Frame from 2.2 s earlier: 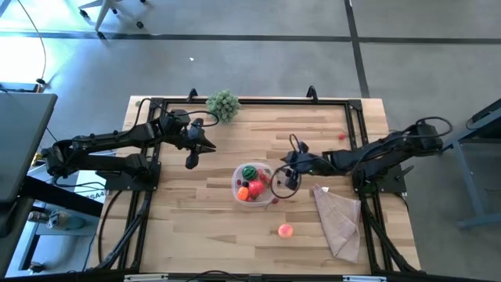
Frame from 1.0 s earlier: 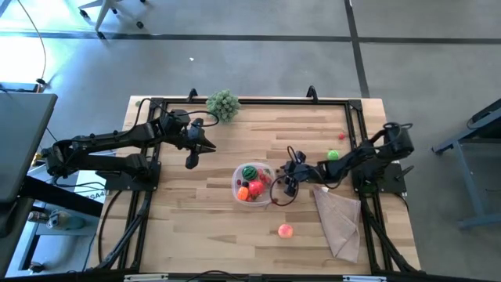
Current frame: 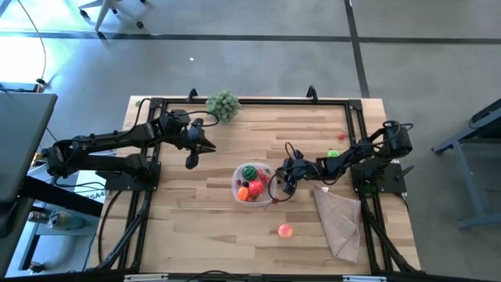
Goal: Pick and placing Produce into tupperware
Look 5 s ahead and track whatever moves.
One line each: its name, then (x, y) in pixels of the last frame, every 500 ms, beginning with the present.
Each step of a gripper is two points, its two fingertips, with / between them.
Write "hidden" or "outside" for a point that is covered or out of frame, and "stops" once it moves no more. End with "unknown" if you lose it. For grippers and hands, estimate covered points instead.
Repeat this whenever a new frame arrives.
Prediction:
dark purple grape: (277, 171) (277, 171) (277, 170) (277, 166) (277, 161) (270, 170) (265, 179) (266, 182) stops
robot's right gripper: (277, 174)/(278, 170) (277, 173)/(278, 171) (277, 171)/(277, 170) (276, 168)/(276, 167) (278, 160)/(279, 159) (270, 172)/(270, 170) (264, 182)/(265, 180) (264, 182)/(264, 178) (271, 174)/(272, 169) (285, 182)/(287, 177) (279, 186)/(280, 181)

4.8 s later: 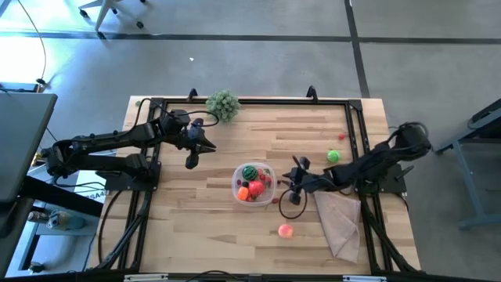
dark purple grape: (279, 183) (279, 183) (279, 183) (279, 183) (279, 183) (279, 183) (279, 183) (280, 175) (271, 177) (268, 176) (266, 175)
robot's right gripper: (281, 181)/(282, 177) (278, 186)/(280, 180) (279, 185)/(281, 179) (279, 185)/(280, 180) (278, 185)/(279, 180) (278, 185)/(279, 183) (277, 183)/(277, 182) (281, 177)/(281, 175) (271, 177)/(271, 176) (265, 180)/(265, 177) (265, 180)/(265, 175)

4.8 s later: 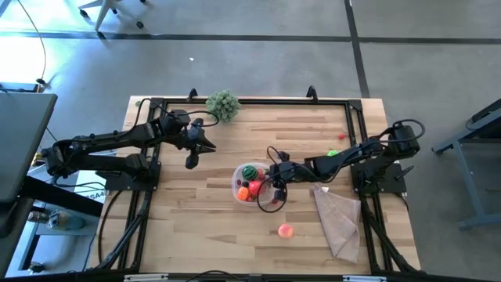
robot's right gripper: (265, 181)/(266, 176) (276, 181)/(277, 176) (284, 197)/(285, 192) (278, 205)/(278, 200) (276, 204)/(277, 198) (273, 206)/(274, 197) (273, 206)/(273, 198) (275, 205)/(275, 199) (274, 203)/(274, 199) (274, 208)/(274, 205) (273, 213)/(273, 210)

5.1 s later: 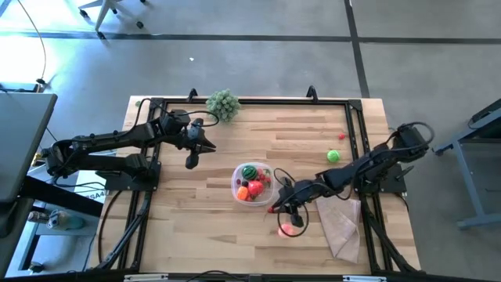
red cherry: (271, 210) (266, 183) (266, 172) stops
robot's right gripper: (273, 212)/(272, 209) (268, 186)/(268, 183) (268, 175)/(268, 172) (269, 176)/(270, 174) (268, 178)/(269, 175) (268, 178)/(269, 173) (268, 181)/(268, 175) (289, 208)/(288, 202) (290, 224)/(291, 219) (290, 230)/(292, 221) (287, 233)/(289, 221)

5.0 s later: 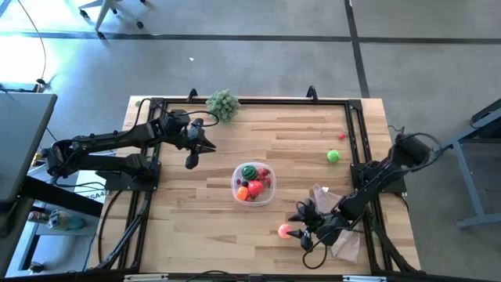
pink peach: (286, 231) (285, 231) (284, 230) (283, 228) (284, 225) (284, 223) (282, 223) (276, 216) (266, 204) (266, 181) (265, 172)
robot's right gripper: (287, 233)/(289, 221) (284, 237)/(285, 226) (282, 238)/(283, 226) (281, 234)/(283, 222) (281, 233)/(283, 220) (281, 230)/(283, 220) (280, 230)/(282, 220) (275, 234)/(276, 223) (264, 211)/(265, 199) (259, 181)/(262, 170) (264, 178)/(266, 168)

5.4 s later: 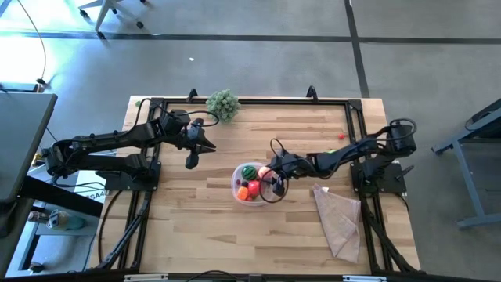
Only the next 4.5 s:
robot's right gripper: (263, 180)/(265, 170) (262, 180)/(265, 169) (261, 180)/(263, 169) (261, 180)/(263, 169) (263, 179)/(265, 168) (281, 163)/(286, 153) (313, 150)/(323, 149) (328, 153)/(339, 152) stops

